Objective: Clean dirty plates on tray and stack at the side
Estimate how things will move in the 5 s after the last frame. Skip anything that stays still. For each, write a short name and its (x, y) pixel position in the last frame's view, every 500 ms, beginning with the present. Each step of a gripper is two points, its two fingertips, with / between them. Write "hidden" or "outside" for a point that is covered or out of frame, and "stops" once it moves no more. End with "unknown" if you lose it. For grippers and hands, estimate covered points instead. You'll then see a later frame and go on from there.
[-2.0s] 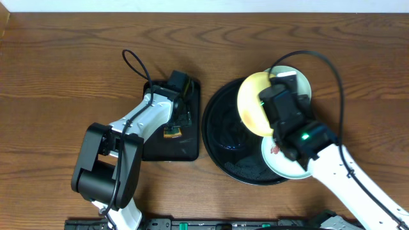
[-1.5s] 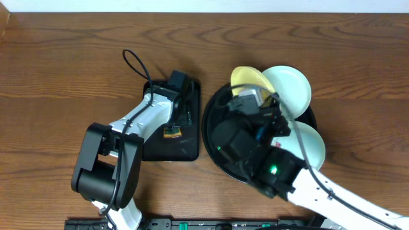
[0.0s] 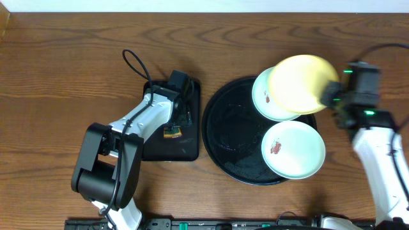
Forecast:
yellow plate: (303, 84) (352, 103) (353, 108) stops
robot's right gripper: (340, 91)/(340, 91) (390, 122)/(390, 122) (359, 116)/(372, 129) (334, 108)/(347, 115) (311, 118)/(332, 124) (321, 150)/(339, 158) (326, 164)/(332, 168) (321, 160)/(327, 164) (314, 161)/(325, 167) (309, 151)/(322, 157) (308, 160)/(316, 164)

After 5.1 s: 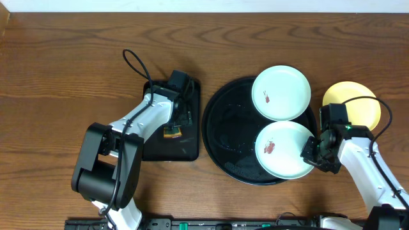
pale green plate: (286, 149) (281, 149) (259, 141) (251, 142) (244, 142) (244, 142) (245, 142) (246, 142) (248, 142) stops
robot's left gripper: (156, 122)/(181, 120) (156, 122)/(181, 120) (156, 122)/(181, 120) (156, 122)/(181, 120) (156, 122)/(181, 120) (156, 122)/(181, 120) (156, 122)/(181, 120) (156, 122)/(181, 120) (156, 122)/(180, 121) (168, 118)/(172, 118) (166, 110)/(179, 109)
robot's right gripper: (309, 160)/(315, 163) (309, 161)/(309, 161) (286, 150)/(286, 150) (272, 146)/(272, 147) (269, 141)/(286, 145) (274, 140)/(284, 141) (274, 143)/(279, 144) (278, 144)/(279, 144) stops

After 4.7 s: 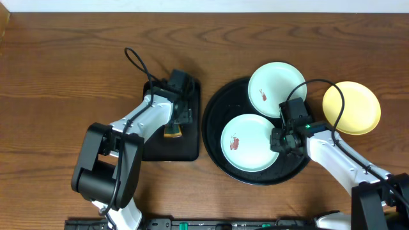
robot's left gripper: (159, 116)/(182, 115) (165, 110)/(181, 109) (158, 123)/(181, 122) (158, 133)/(176, 133) (155, 130)/(175, 131) (156, 122)/(173, 123) (160, 122)/(174, 123) (160, 122)/(174, 123) (163, 122)/(172, 122) (162, 121)/(175, 121) (167, 122)/(170, 122)

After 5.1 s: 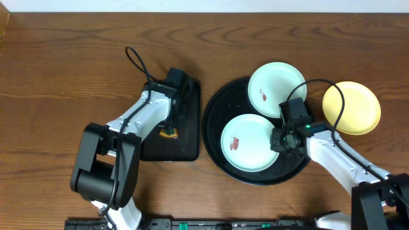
orange and green sponge: (169, 127) (167, 122) (166, 116) (169, 113) (170, 110) (170, 109) (169, 110) (173, 109) (180, 112) (195, 114) (224, 119)
robot's left gripper: (168, 121)/(169, 121) (166, 115)/(167, 115) (163, 104)/(164, 104) (166, 105)/(168, 105) (167, 100)/(169, 100) (166, 99)/(168, 99) (166, 101)/(168, 101) (170, 100)/(172, 100) (176, 101)/(177, 102) (177, 104)/(179, 105) (225, 111)/(226, 111)
robot's right gripper: (277, 143)/(283, 144) (276, 143)/(284, 144) (273, 142)/(287, 144) (278, 142)/(281, 142) (279, 141)/(279, 141) (278, 137)/(278, 137) stops

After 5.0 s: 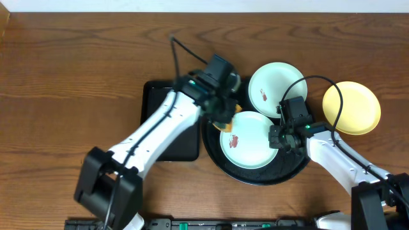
orange and green sponge: (226, 119) (232, 133) (232, 138) (236, 139) (241, 140) (243, 141) (242, 141) (240, 140) (243, 138) (238, 148) (227, 155)
robot's left gripper: (228, 113)/(229, 114) (234, 128)/(235, 129) (233, 131)/(234, 132) (234, 132)/(235, 132) (237, 133)/(238, 133) (252, 139)/(253, 139) (240, 118)/(241, 118) (237, 139)/(238, 139) (243, 132)/(245, 132) (236, 140)/(237, 141) (228, 147)/(230, 147)

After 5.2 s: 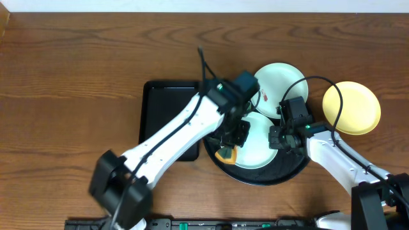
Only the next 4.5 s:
orange and green sponge: (229, 152) (231, 156) (233, 156) (235, 159) (235, 160) (235, 160) (235, 160) (229, 150) (224, 139) (215, 124)
robot's left gripper: (230, 143)/(232, 144) (229, 153)/(231, 153) (233, 151)/(235, 151) (236, 156)/(237, 157) (230, 152)/(231, 152) (234, 153)/(236, 153) (235, 158)/(236, 158) (230, 149)/(231, 150) (223, 136)/(224, 136) (211, 119)/(212, 119)

